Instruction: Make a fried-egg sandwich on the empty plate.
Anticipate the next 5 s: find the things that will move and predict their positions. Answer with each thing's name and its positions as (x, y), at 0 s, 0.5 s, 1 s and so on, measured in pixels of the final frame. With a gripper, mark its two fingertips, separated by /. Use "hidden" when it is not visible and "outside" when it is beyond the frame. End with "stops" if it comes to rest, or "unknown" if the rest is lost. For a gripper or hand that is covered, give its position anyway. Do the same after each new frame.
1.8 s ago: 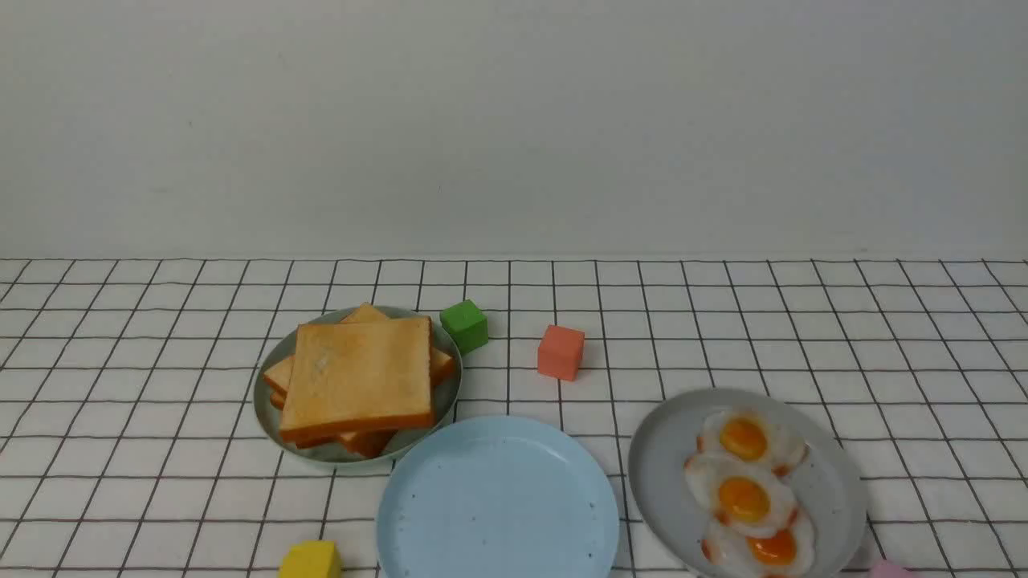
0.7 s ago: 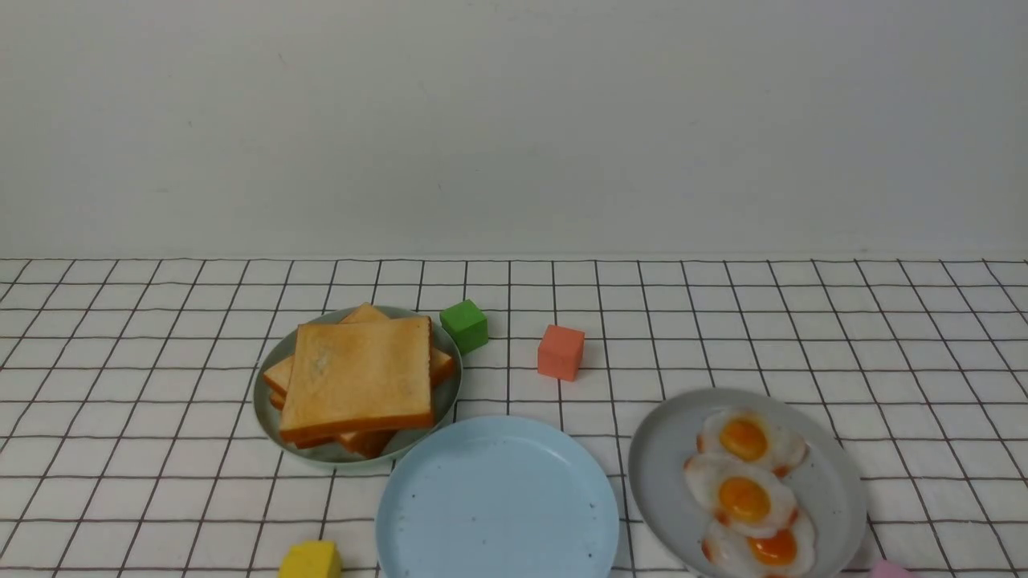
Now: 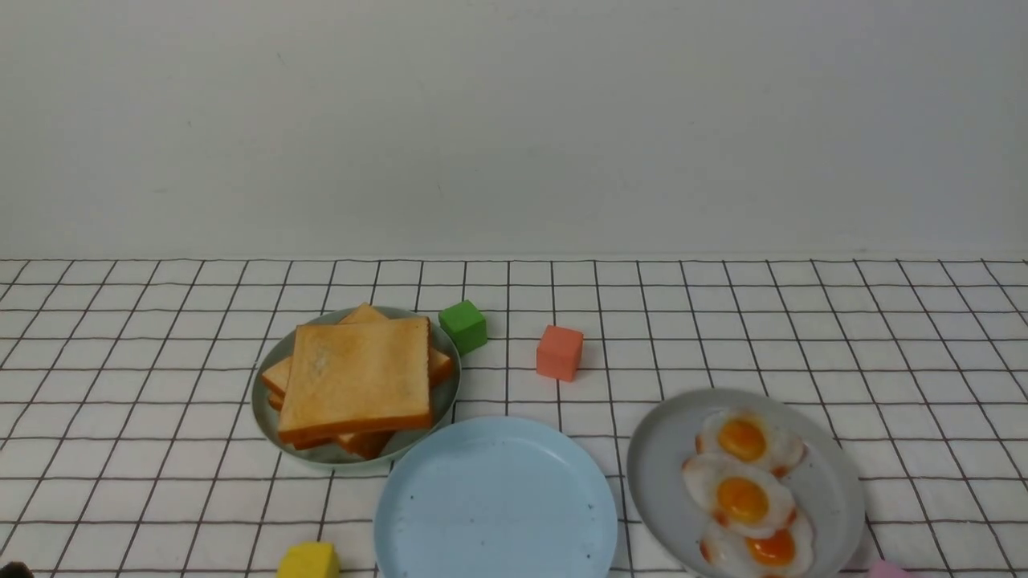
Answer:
toast slice: (358, 377) (358, 377) (358, 377) (358, 377) (358, 377) (358, 377) (358, 377) (358, 377) (358, 377) (390, 355) (449, 407)
robot's left gripper: outside outside/(13, 551) outside outside (103, 352)/(141, 333) (251, 342)/(280, 327) (213, 358)/(268, 318) (266, 392)/(308, 359) (287, 406)/(315, 382) (302, 374)/(304, 373) (422, 474)/(425, 473)
robot's right gripper: outside outside outside outside (933, 402)/(970, 410) (881, 460)/(918, 462) (869, 444)/(910, 447) (822, 437)/(858, 437) stops

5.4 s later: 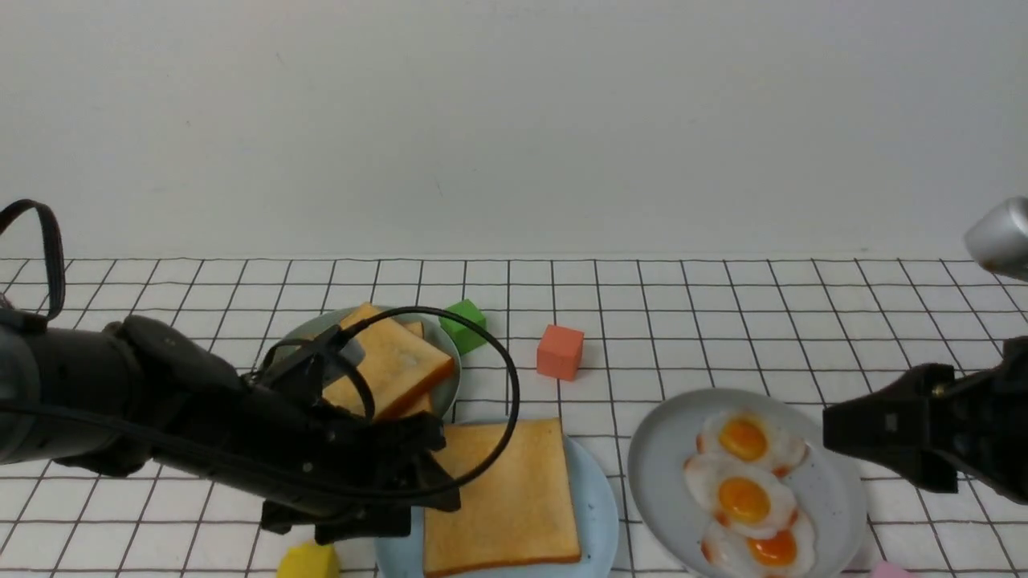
fried egg: (740, 495) (740, 495) (740, 495) (737, 495) (727, 498) (706, 469) (656, 452) (590, 460) (524, 467) (511, 469) (511, 469)
robot's left gripper: (414, 519)/(457, 498) (433, 458)/(499, 452) (574, 542)/(574, 542) (570, 531)/(570, 531) (571, 530)/(571, 530) (541, 535)/(541, 535) (423, 496)/(423, 496) (309, 457)/(309, 457) (352, 431)/(352, 431) (268, 383)/(286, 372) (257, 398)/(306, 370)
robot's right gripper: (825, 430)/(877, 432) (832, 466)/(897, 482) (768, 460)/(816, 473) (758, 487)/(785, 496) (761, 488)/(773, 492) (764, 453)/(771, 456) (609, 427)/(614, 429) (537, 433)/(559, 436) (661, 379)/(717, 360) (726, 492)/(786, 459) (714, 488)/(774, 458)

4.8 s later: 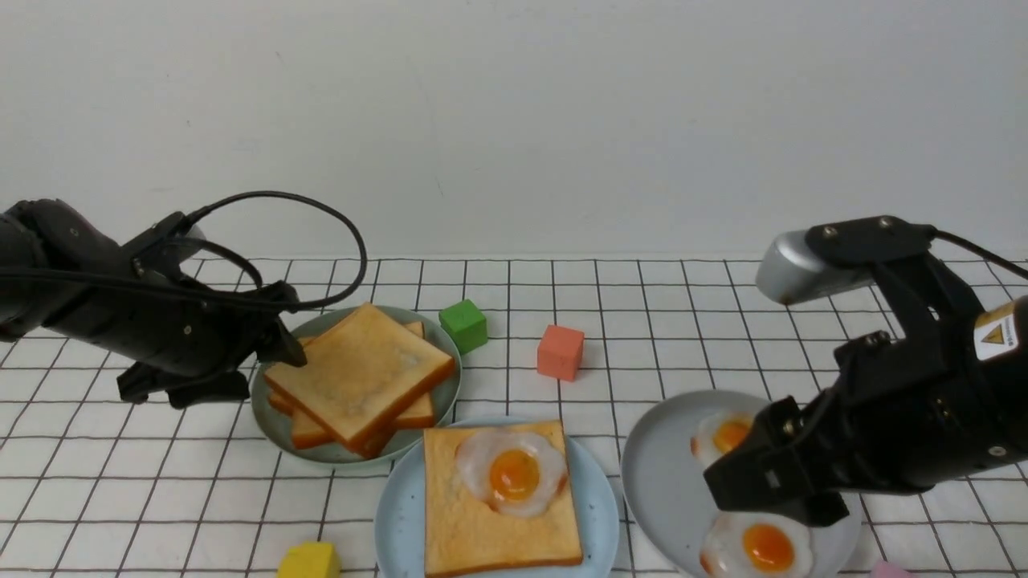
toast slice: (360, 372) (362, 371) (375, 366) (463, 436) (505, 476) stops
robot's left gripper: (253, 385)/(302, 356) (280, 384)/(298, 373) (282, 346)/(293, 341) (431, 430)/(441, 430) (421, 436)/(451, 437) (360, 384)/(423, 382) outside outside outside outside outside
robot's right gripper: (716, 489)/(776, 458) (714, 488)/(774, 458) (712, 497)/(772, 467) (714, 501)/(773, 471) (725, 497)/(769, 475) (930, 527)/(930, 527) (1010, 566)/(1011, 565) outside stops

